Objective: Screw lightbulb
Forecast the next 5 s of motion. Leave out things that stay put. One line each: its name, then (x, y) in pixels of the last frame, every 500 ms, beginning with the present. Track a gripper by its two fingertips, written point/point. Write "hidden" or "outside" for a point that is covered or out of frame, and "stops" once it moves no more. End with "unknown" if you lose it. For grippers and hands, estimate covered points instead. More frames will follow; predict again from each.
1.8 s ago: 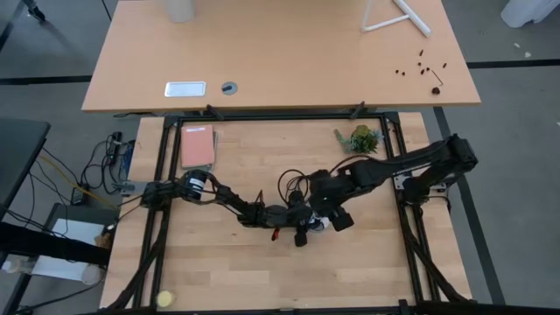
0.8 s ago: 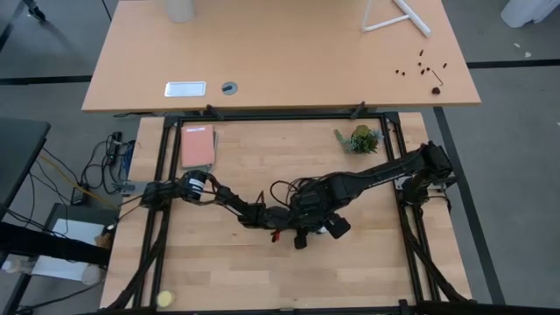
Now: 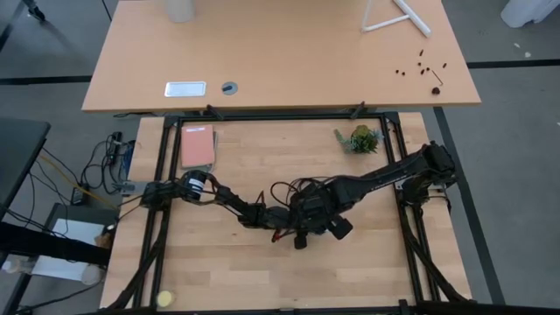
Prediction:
robot's right gripper: (324, 225)/(314, 213) (323, 225)/(314, 212) (317, 228)/(316, 213) (314, 226)/(320, 212) (313, 224)/(324, 214) (311, 229)/(324, 211) (317, 228)/(326, 207) (321, 229)/(319, 208) (324, 226)/(317, 205) stops

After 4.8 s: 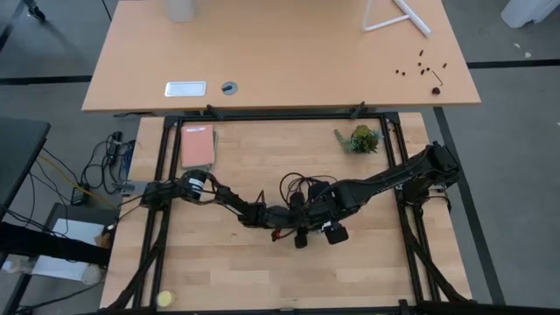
robot's right gripper: (325, 228)/(318, 206) (327, 228)/(313, 210) (329, 230)/(310, 217) (325, 230)/(311, 221) (324, 230)/(312, 219) (322, 231)/(316, 216) (314, 228)/(317, 213) (310, 221)/(321, 211) (308, 223)/(320, 208) (311, 219)/(323, 200) (309, 221)/(316, 200)

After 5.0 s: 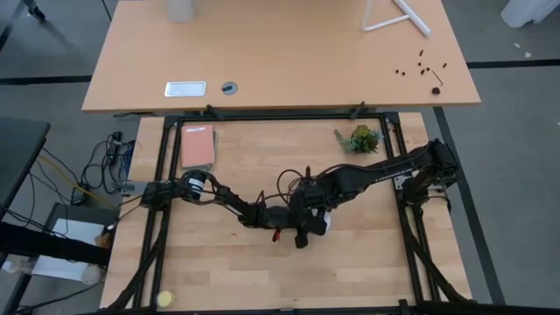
robot's right gripper: (309, 221)/(316, 200) (320, 225)/(311, 202) (325, 226)/(311, 206) (328, 222)/(311, 212) (325, 221)/(312, 212) (320, 224)/(314, 209) (313, 223)/(318, 209) (314, 222)/(321, 208) (318, 228)/(314, 205) (327, 227)/(308, 213) (324, 224)/(313, 213)

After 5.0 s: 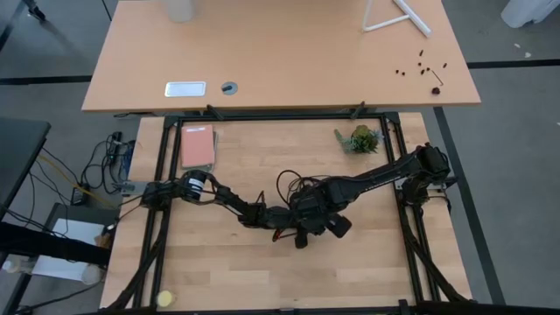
robot's right gripper: (324, 224)/(313, 213) (311, 225)/(315, 208) (309, 222)/(317, 207) (318, 229)/(311, 207) (324, 225)/(308, 210) (323, 223)/(311, 210) (318, 224)/(315, 208) (309, 220)/(316, 206) (317, 228)/(311, 206) (327, 221)/(312, 210) (322, 224)/(317, 208)

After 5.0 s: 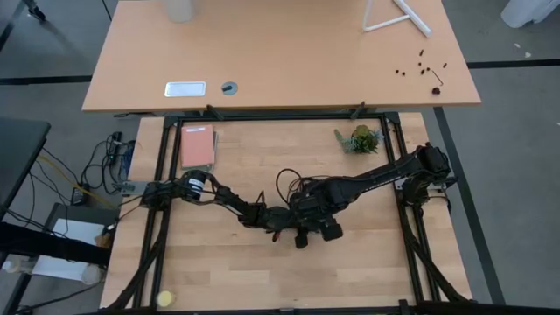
robot's right gripper: (322, 224)/(317, 208) (313, 220)/(321, 207) (314, 224)/(314, 203) (329, 221)/(310, 211) (323, 221)/(313, 211) (313, 221)/(318, 207) (310, 224)/(307, 204) (328, 222)/(311, 210) (307, 219)/(301, 199) (308, 222)/(307, 200) (331, 220)/(332, 198)

